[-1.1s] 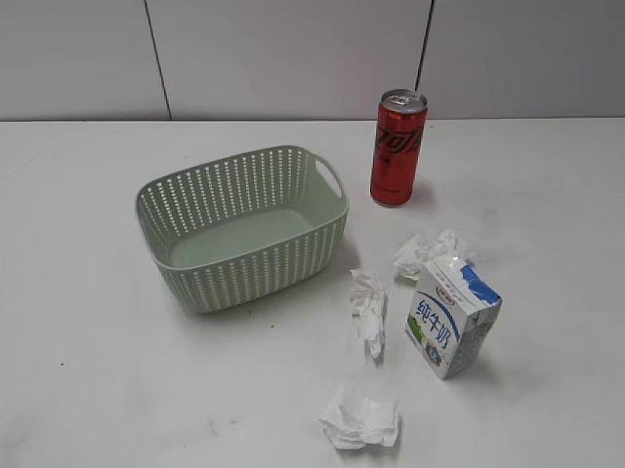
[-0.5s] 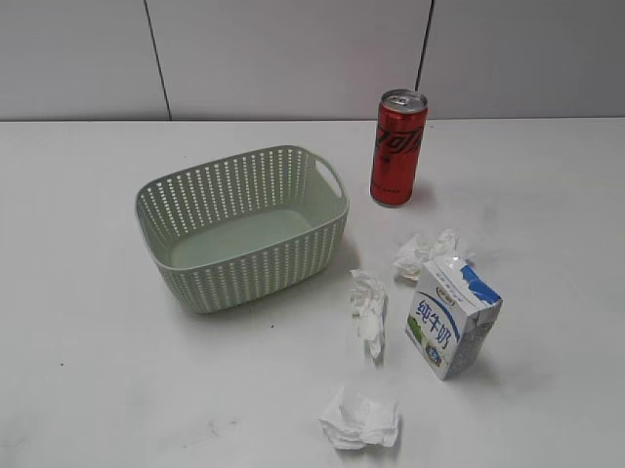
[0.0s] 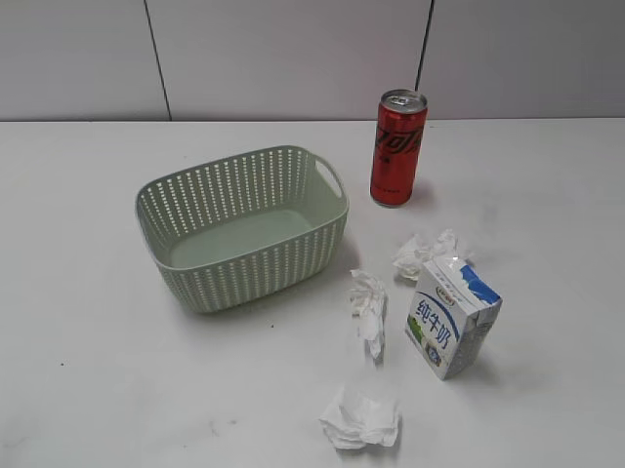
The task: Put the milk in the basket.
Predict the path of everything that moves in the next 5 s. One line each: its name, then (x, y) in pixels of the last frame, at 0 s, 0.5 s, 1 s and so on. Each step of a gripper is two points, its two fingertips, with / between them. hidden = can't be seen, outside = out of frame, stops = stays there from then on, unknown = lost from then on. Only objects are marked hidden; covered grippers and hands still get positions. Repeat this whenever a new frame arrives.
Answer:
white and blue milk carton: (454, 318) (454, 318) (454, 318) (454, 318) (453, 319) (452, 320) (418, 220) (347, 96) (271, 149) (269, 201) (249, 207)
robot's right gripper: outside outside (528, 217)/(595, 190) (434, 283)/(491, 250) (421, 334)/(470, 305) (432, 329)/(460, 313) (402, 234)/(431, 219) (328, 68)/(361, 61) (246, 171)/(274, 161) (259, 212)/(284, 200) (233, 214)/(281, 194)

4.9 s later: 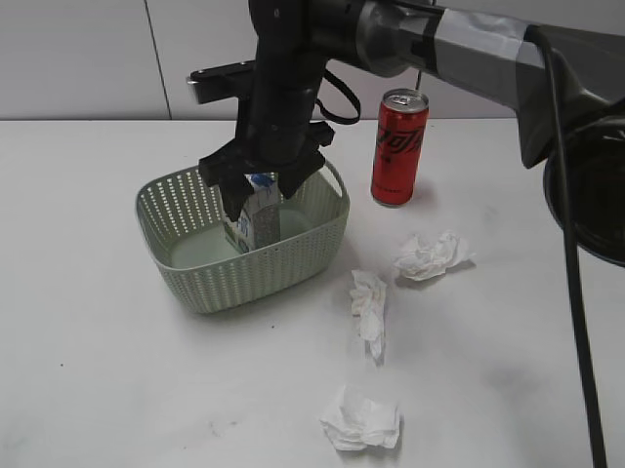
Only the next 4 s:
robot's right gripper: (234, 215)/(280, 196) (257, 95)/(313, 79) outside outside outside outside outside outside outside

